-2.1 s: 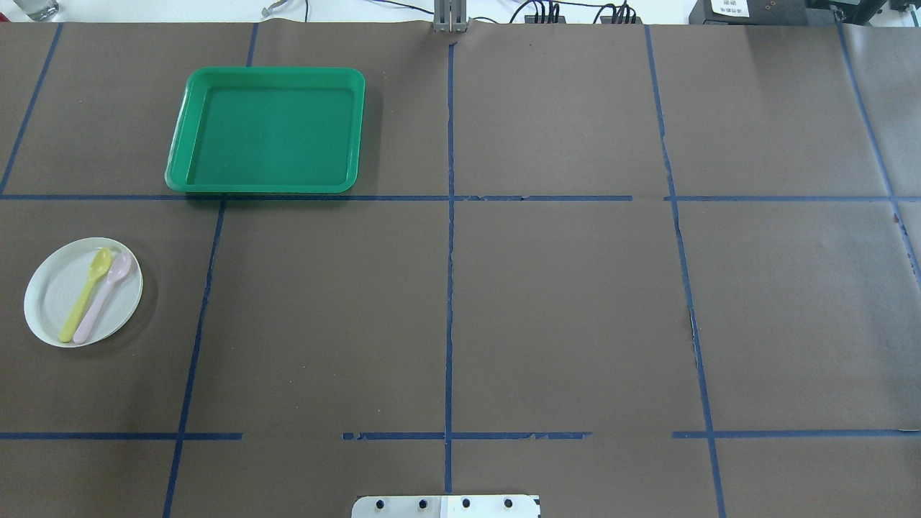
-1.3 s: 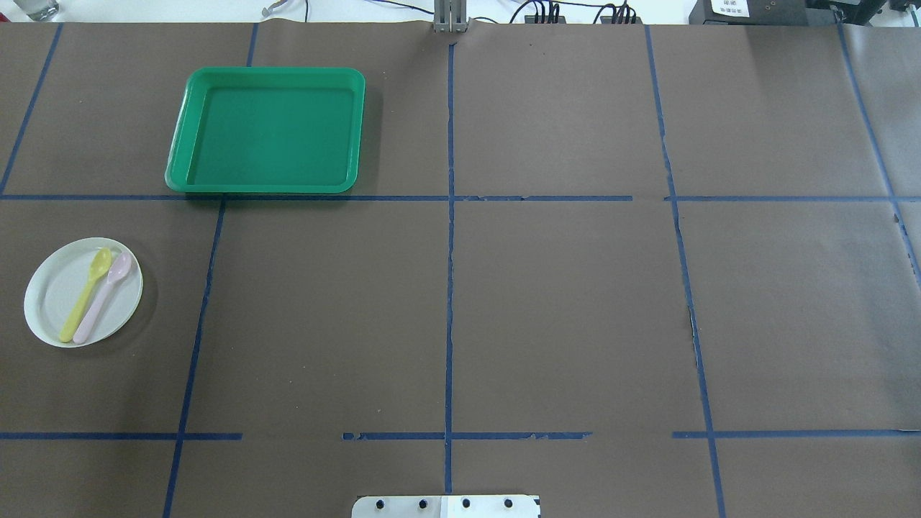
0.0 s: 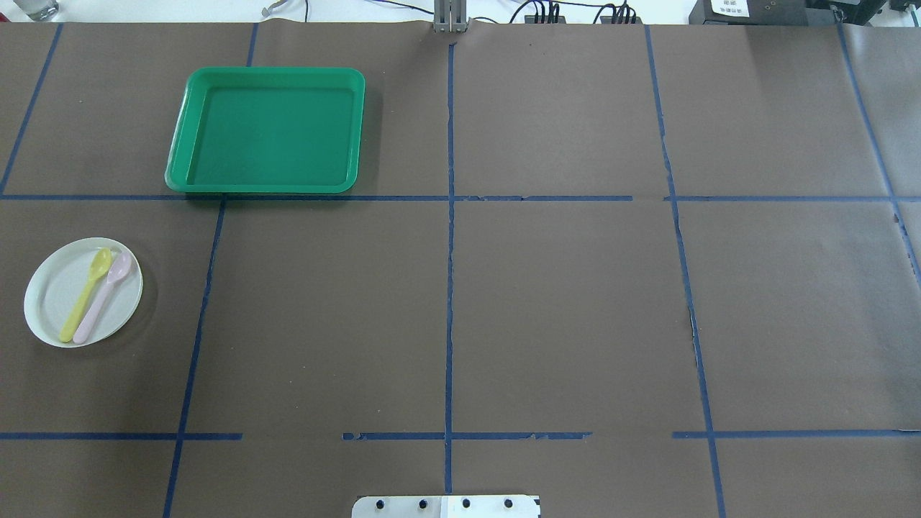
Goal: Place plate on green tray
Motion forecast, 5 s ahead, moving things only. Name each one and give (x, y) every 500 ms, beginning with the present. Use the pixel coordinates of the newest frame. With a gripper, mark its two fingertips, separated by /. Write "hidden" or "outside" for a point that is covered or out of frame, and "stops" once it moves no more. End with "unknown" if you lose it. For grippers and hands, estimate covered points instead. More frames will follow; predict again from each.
white plate with two spoons: (83, 292) (83, 292) (83, 292) (83, 292) (83, 292) (83, 292) (84, 295) (98, 290) (141, 257) (184, 223) (222, 186)
robot's left gripper: outside outside outside/(18, 274) outside/(49, 303) outside/(47, 308) (0, 310)/(48, 308) (16, 308)/(50, 306) (39, 304)/(43, 304) (75, 290)/(76, 290) (126, 244)/(127, 243) (189, 191)/(190, 190)

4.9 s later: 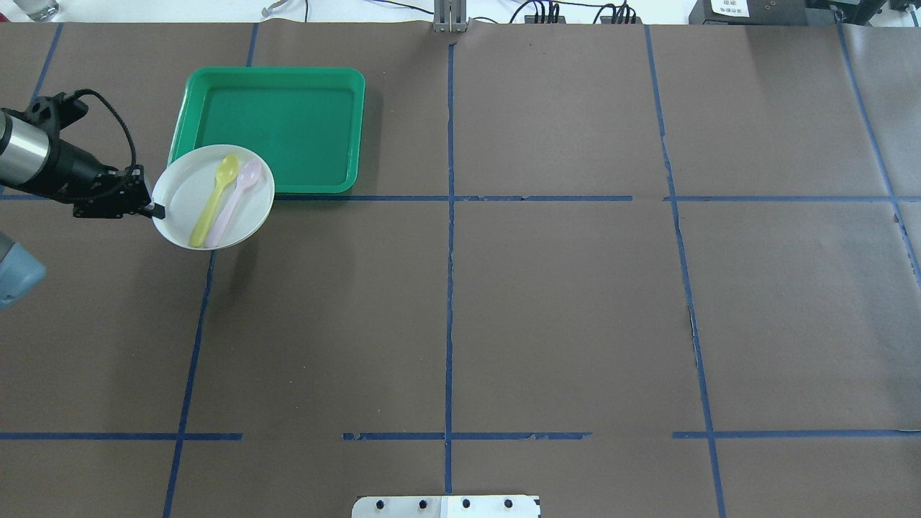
white plate with two spoons: (213, 197) (251, 148) (263, 124) stops
robot's left gripper: (178, 200)/(179, 200) (206, 167)/(207, 166) (216, 151)/(217, 150) (216, 144)/(218, 143) (185, 141)/(211, 122) (89, 168)/(130, 152) outside outside outside outside outside

